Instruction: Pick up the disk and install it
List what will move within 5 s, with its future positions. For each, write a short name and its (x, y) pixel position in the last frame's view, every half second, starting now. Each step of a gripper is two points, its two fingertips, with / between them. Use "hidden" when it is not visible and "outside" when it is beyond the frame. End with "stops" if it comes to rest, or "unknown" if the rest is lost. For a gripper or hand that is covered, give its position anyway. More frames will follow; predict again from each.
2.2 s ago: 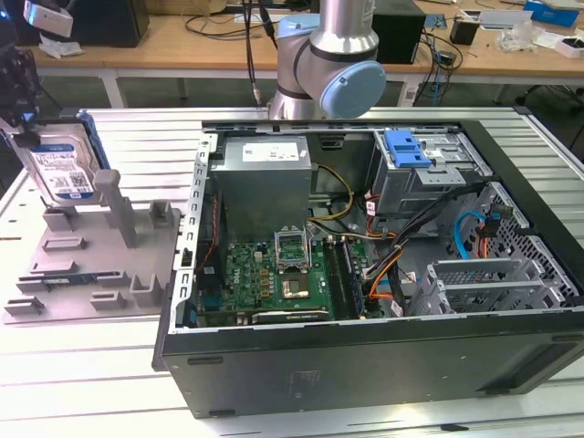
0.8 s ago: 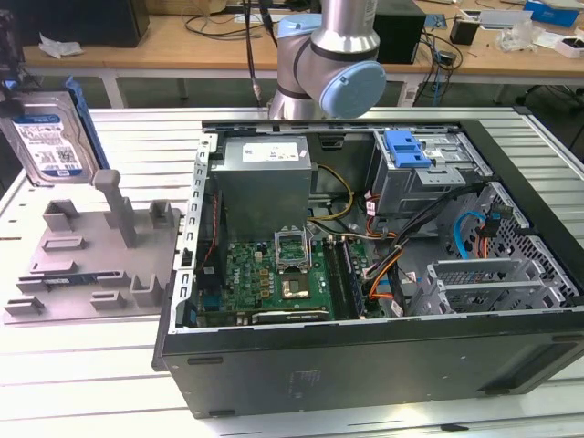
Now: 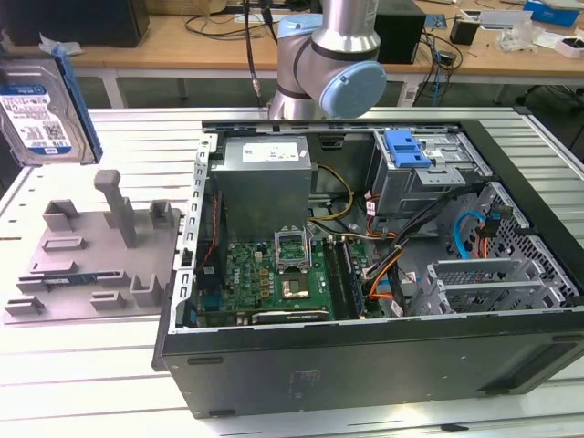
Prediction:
hard disk in blue caddy: (40, 113) (33, 98) (27, 85) (25, 82) (25, 80) (25, 80) (25, 76) (27, 72) (37, 73) (47, 75) (57, 76)
gripper: (7, 74)/outside outside outside outside outside outside outside outside (6, 25)/outside (15, 27)/(3, 36) (25, 29)/(14, 38)

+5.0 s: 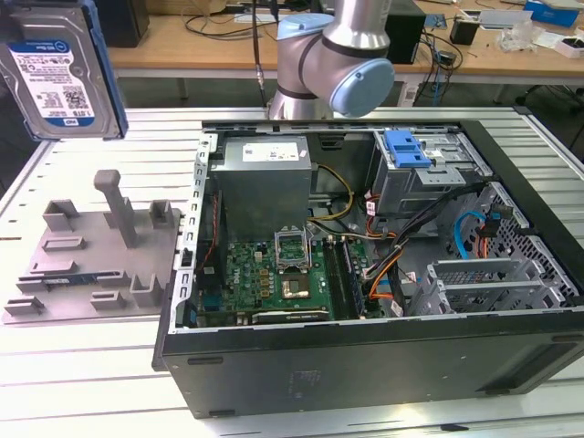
hard disk in blue caddy: (57, 76) (65, 79) (74, 83) (85, 88) (99, 95) (118, 102) (138, 109) (158, 117) (178, 124) (200, 132) (224, 139)
gripper: (25, 29)/(14, 38) (33, 32)/(22, 42) (45, 37)/(35, 47) (58, 41)/(48, 52) (73, 47)/(64, 58) (91, 53)/(82, 65) (106, 59)/(98, 71) (135, 69)/(128, 82) (156, 76)/(151, 90) (175, 81)/(171, 96) (201, 89)/(199, 105)

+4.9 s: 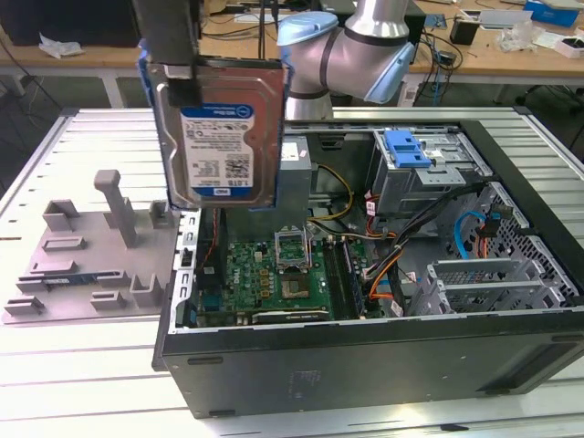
hard disk in blue caddy: (219, 138) (246, 146) (273, 154) (301, 161) (333, 170) (344, 173) (350, 174) (351, 174) (353, 174) stops
gripper: (195, 87)/(193, 103) (223, 95)/(223, 111) (251, 102)/(252, 120) (279, 110)/(282, 128) (307, 117)/(313, 135) (327, 121)/(334, 141) (328, 121)/(335, 141) (328, 121)/(335, 141) (329, 121)/(335, 141) (329, 121)/(336, 141) (335, 121)/(342, 140)

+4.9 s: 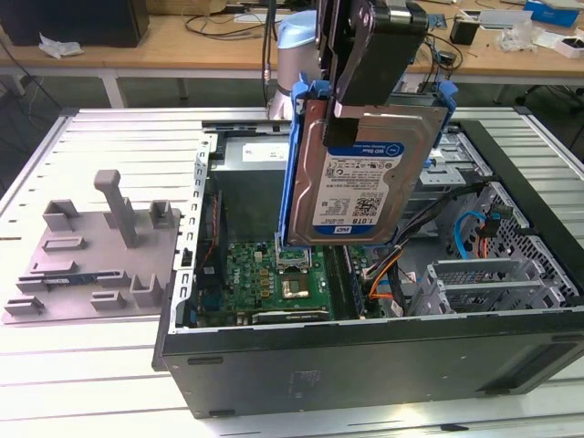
hard disk in blue caddy: (356, 173) (359, 174) (363, 174) (367, 174) (370, 176) (372, 179) (372, 179) (376, 179) (382, 179) (397, 181) (412, 183)
gripper: (334, 121)/(341, 140) (336, 121)/(344, 140) (337, 120)/(345, 140) (340, 121)/(348, 141) (347, 124)/(355, 145) (348, 127)/(356, 149) (349, 127)/(356, 149) (350, 127)/(358, 149) (356, 128)/(364, 149) (372, 129)/(381, 150) (387, 131)/(397, 152)

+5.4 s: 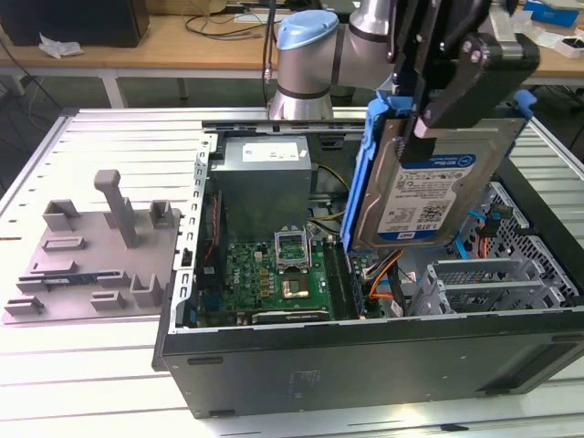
hard disk in blue caddy: (423, 184) (438, 186) (451, 188) (463, 191) (472, 192) (481, 194) (491, 195) (500, 197) (509, 197) (517, 197) (526, 198)
gripper: (402, 133)/(413, 155) (418, 135)/(431, 157) (436, 138)/(449, 160) (444, 140)/(458, 163) (453, 143)/(467, 165) (461, 145)/(475, 167) (469, 146)/(483, 169) (483, 147)/(498, 170) (501, 148)/(517, 170) (519, 149)/(536, 171) (523, 151)/(539, 173)

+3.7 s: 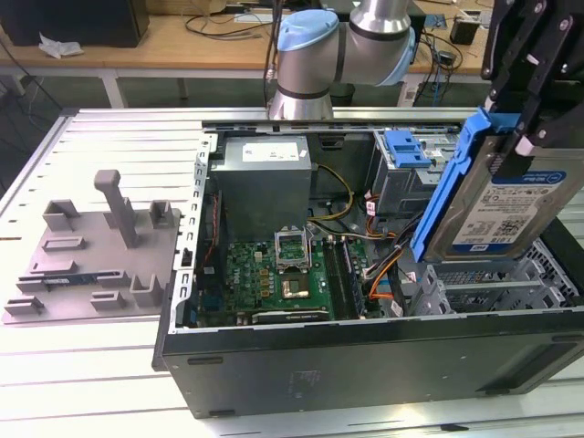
hard disk in blue caddy: (504, 197) (512, 197) (521, 198) (529, 198) (536, 198) (536, 198) (536, 198) (537, 198) (535, 200) (533, 203) (531, 207)
gripper: (488, 147)/(503, 170) (509, 148)/(526, 171) (522, 150)/(539, 172) (522, 151)/(539, 173) (522, 150)/(539, 172) (523, 150)/(540, 172) (523, 150)/(540, 172) (522, 151)/(539, 172) (519, 153)/(536, 175) (516, 157)/(534, 179) (515, 161)/(533, 183)

